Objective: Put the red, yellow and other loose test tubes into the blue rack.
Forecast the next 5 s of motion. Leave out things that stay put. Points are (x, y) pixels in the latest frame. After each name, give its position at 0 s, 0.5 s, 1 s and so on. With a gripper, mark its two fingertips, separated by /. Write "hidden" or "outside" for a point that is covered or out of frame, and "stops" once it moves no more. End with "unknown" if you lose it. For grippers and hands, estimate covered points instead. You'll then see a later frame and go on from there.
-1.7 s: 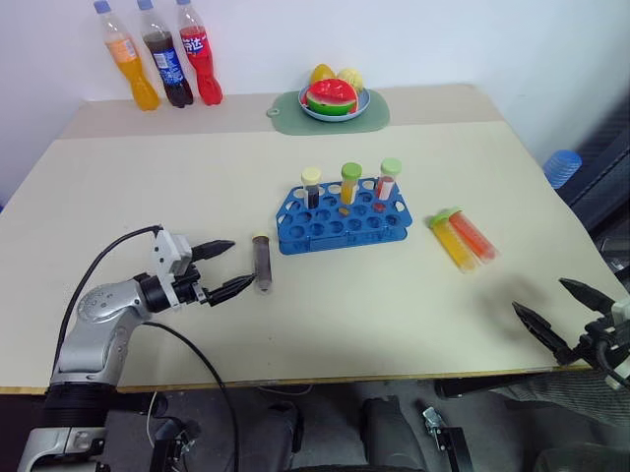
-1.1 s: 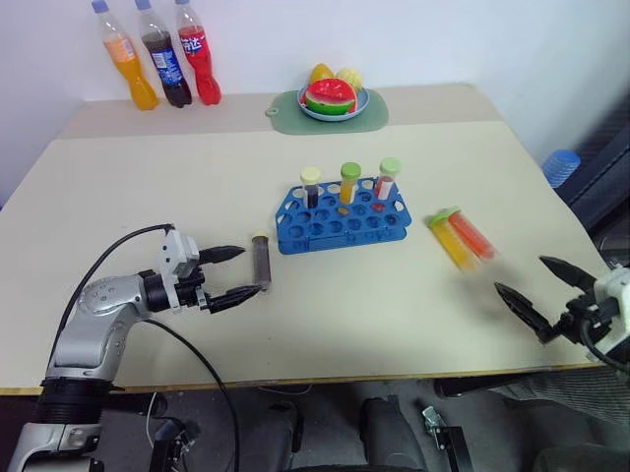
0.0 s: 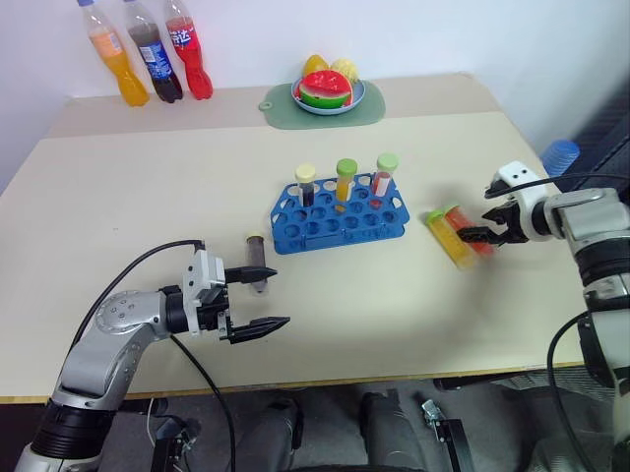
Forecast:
red test tube with green cap: (469, 229) (476, 209) (447, 183) (391, 171) (381, 187) (381, 194) (384, 204) (386, 204) (387, 204) (388, 204) (381, 204)
yellow test tube with green cap: (450, 239) (437, 243) (428, 246) (425, 247) hidden hidden (416, 246) (419, 246) (424, 254) (435, 274) (396, 269)
left gripper: (278, 272)/(290, 319) (280, 269)/(293, 315) (286, 258)/(301, 302) (291, 242)/(310, 284) (288, 238)/(311, 279) (290, 239)/(313, 280) (296, 242)/(317, 283) (301, 251)/(317, 296) stops
right gripper: (457, 232)/(481, 216) (462, 213)/(483, 197) (432, 183)/(455, 172) (378, 165)/(404, 162) (369, 180)/(391, 176) (364, 192)/(393, 183) (368, 216)/(405, 192) (388, 236)/(419, 218) (407, 258)/(431, 241) (423, 280)/(436, 262) (385, 276)/(393, 257)

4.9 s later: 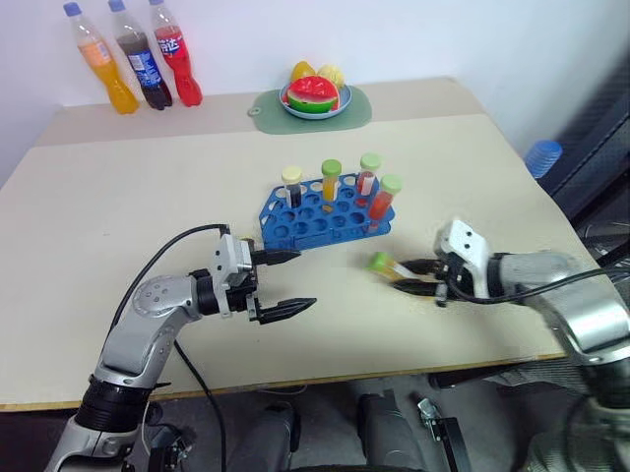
red test tube with green cap: (381, 204) (382, 204) (382, 204) (382, 204) (380, 204) (378, 204) (378, 205) (385, 206) (394, 208) stops
yellow test tube with green cap: (401, 275) (376, 242) (351, 209) (336, 191) (336, 200) (336, 210) (338, 215) (346, 215) (355, 216) stops
dark test tube with cream cap: (247, 265) (247, 265) (247, 265) (247, 265) (245, 265) (243, 266) (244, 266) (250, 264) (257, 263) (253, 257) (266, 235)
left gripper: (301, 254)/(317, 299) (294, 255)/(311, 299) (286, 256)/(304, 299) (281, 256)/(300, 298) (280, 252)/(301, 292) (279, 248)/(302, 287) (275, 244)/(297, 275) (261, 238)/(270, 250) (257, 240)/(266, 245) (255, 243)/(265, 247) (271, 221)/(279, 227)
right gripper: (390, 283)/(398, 264) (364, 245)/(377, 230) (338, 208)/(356, 197) (322, 187)/(344, 178) (318, 198)/(346, 184) (314, 210)/(347, 189) (324, 230)/(358, 201) (372, 281)/(396, 240) (395, 317)/(411, 266) (392, 311)/(409, 260) (388, 301)/(412, 255)

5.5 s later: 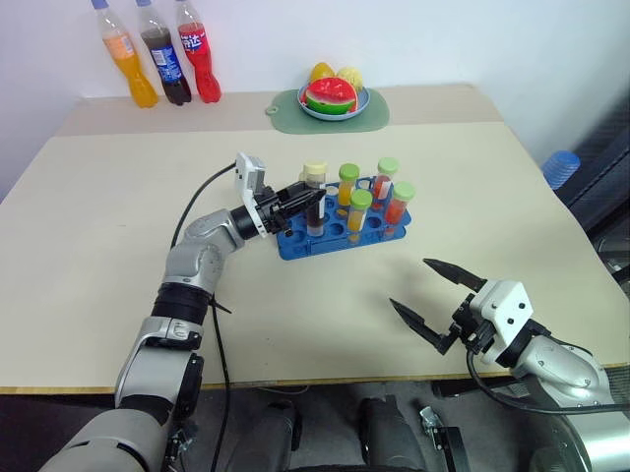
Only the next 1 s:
dark test tube with cream cap: (315, 199) (324, 206) (311, 223)
left gripper: (314, 183)/(326, 192) (323, 193)/(336, 206) (308, 202)/(333, 238)

